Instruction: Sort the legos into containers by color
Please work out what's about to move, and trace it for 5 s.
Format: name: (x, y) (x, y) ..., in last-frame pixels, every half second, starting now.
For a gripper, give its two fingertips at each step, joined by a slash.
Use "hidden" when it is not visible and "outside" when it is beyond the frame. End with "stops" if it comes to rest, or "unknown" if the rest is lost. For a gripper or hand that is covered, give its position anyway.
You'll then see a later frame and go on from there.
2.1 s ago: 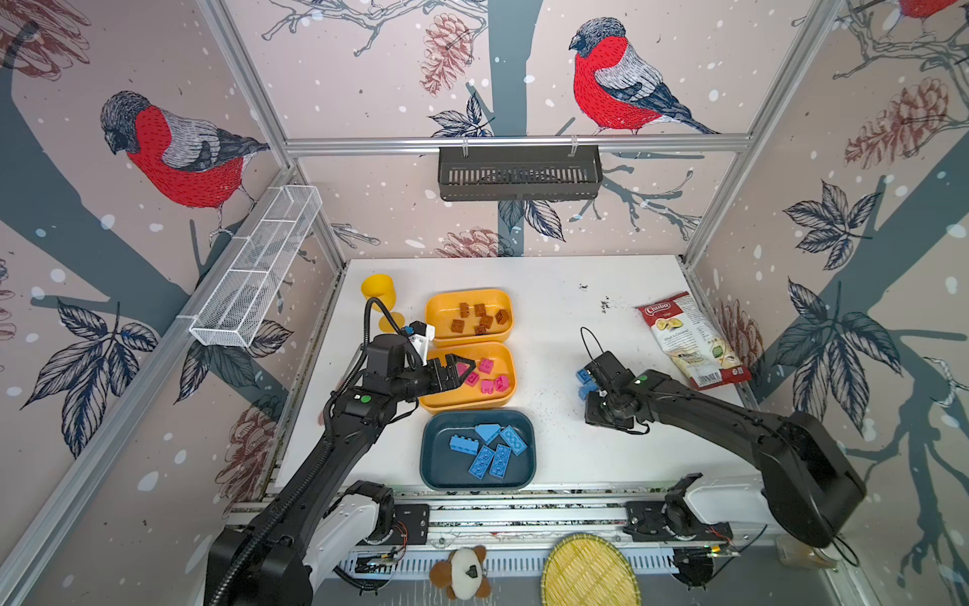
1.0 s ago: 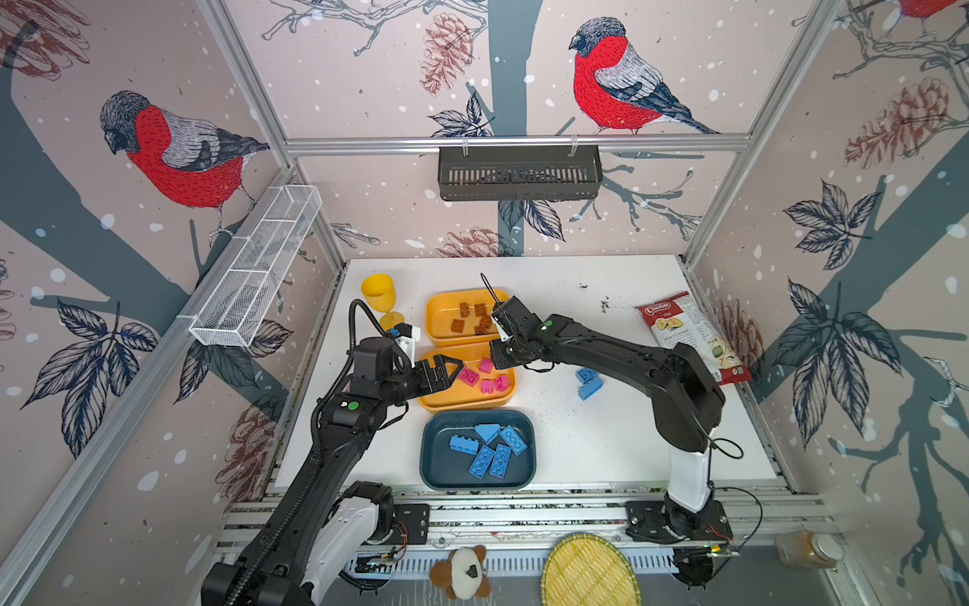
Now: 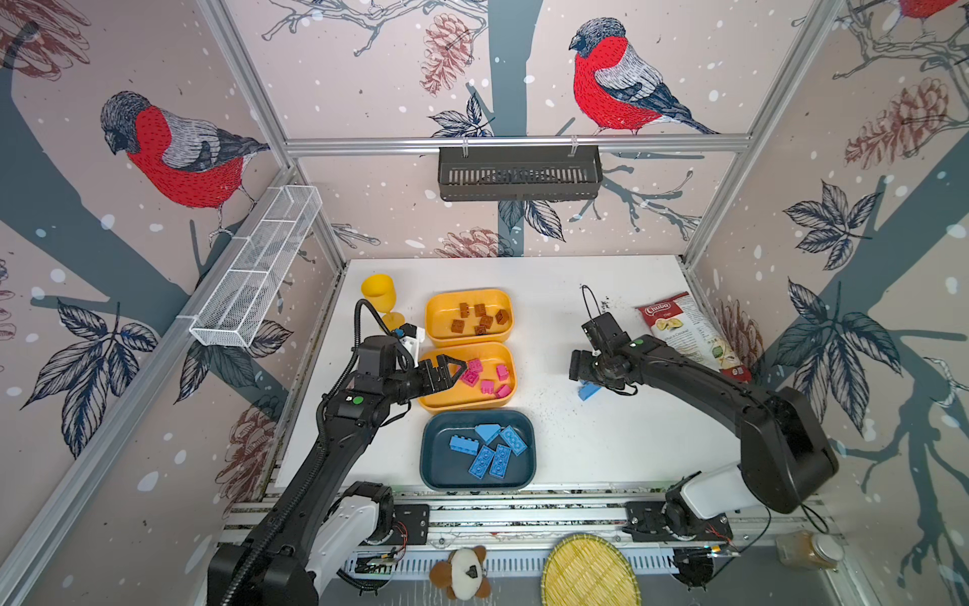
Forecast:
blue lego brick: (589, 388) (589, 391) (592, 394) (594, 395) (592, 386) (512, 389) (459, 450) (444, 465) stops
robot's right gripper: (570, 371)/(601, 378) (580, 383)/(602, 393) (588, 386)/(601, 392) (589, 387)/(604, 392) (584, 375)/(593, 378) (505, 391)/(514, 388) (456, 456)/(461, 449) (446, 453)/(456, 441) (519, 373)/(539, 369) (574, 367)/(600, 381) (585, 364)/(602, 377)

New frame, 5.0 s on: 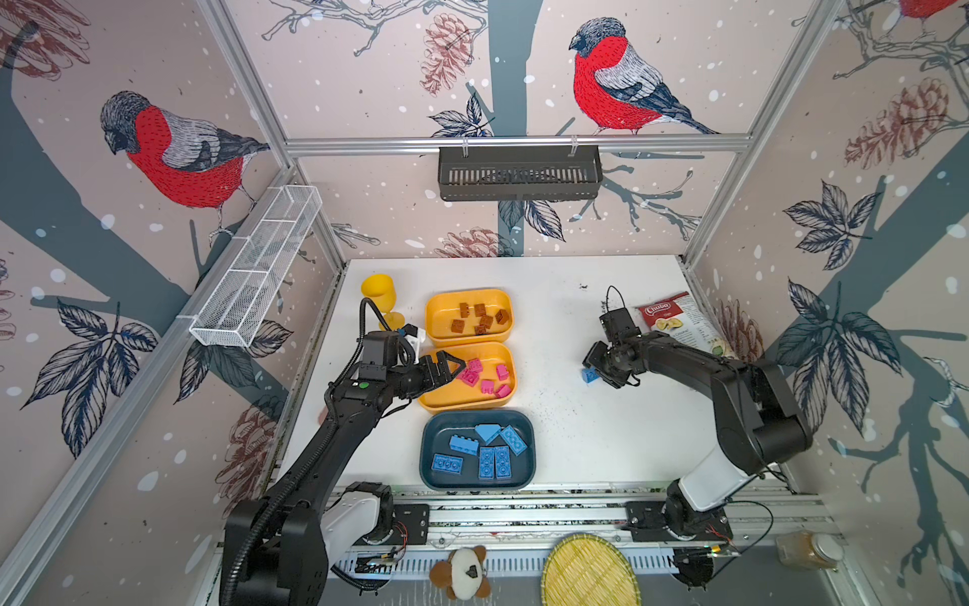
blue lego brick: (594, 373) (590, 374) (591, 376) (596, 378) (600, 380) (598, 376) (536, 375) (482, 408) (463, 431) stops
robot's right gripper: (585, 364)/(603, 378) (582, 366)/(597, 375) (587, 370)/(599, 376) (587, 372)/(606, 379) (593, 372)/(610, 375) (594, 369)/(604, 370) (520, 371)/(528, 368) (472, 427)/(477, 419) (455, 418)/(466, 400) (537, 355)/(560, 349) (597, 356)/(625, 363)

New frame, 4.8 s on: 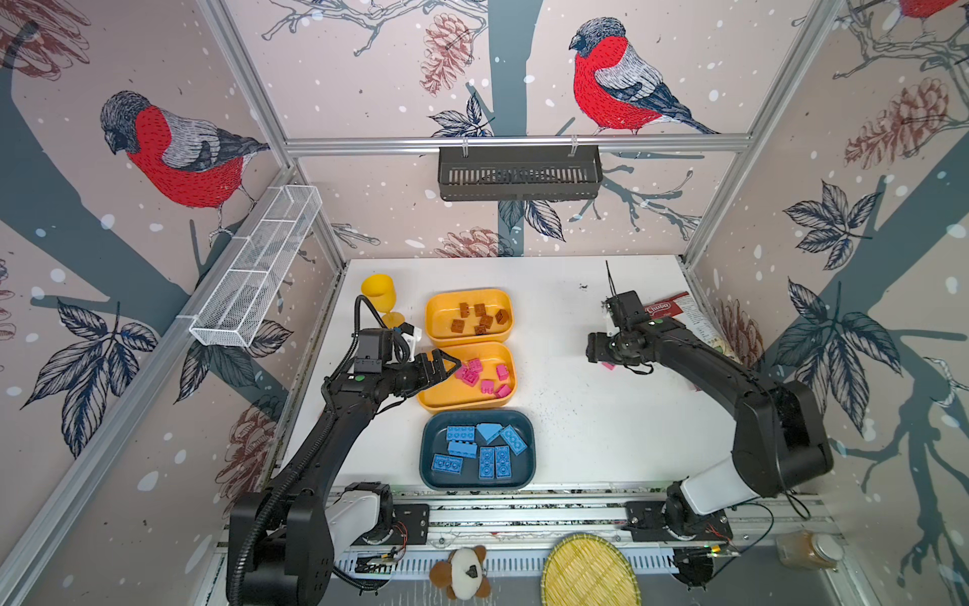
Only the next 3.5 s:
small pink lego brick: (609, 361) (608, 362) (604, 359) hidden hidden (491, 365) stops
robot's left gripper: (435, 376)/(460, 363) (436, 376)/(460, 363) (435, 376)/(460, 363) (423, 370)/(450, 358) (408, 373)/(435, 358) (376, 372)/(408, 353) (357, 358)/(391, 343) (373, 344)/(409, 342)
robot's right gripper: (586, 353)/(613, 356) (601, 358)/(625, 368) (603, 359)/(615, 365) (536, 337)/(547, 336) (478, 357)/(494, 352) (535, 323)/(563, 319) (624, 320)/(662, 323) (633, 329)/(671, 331)

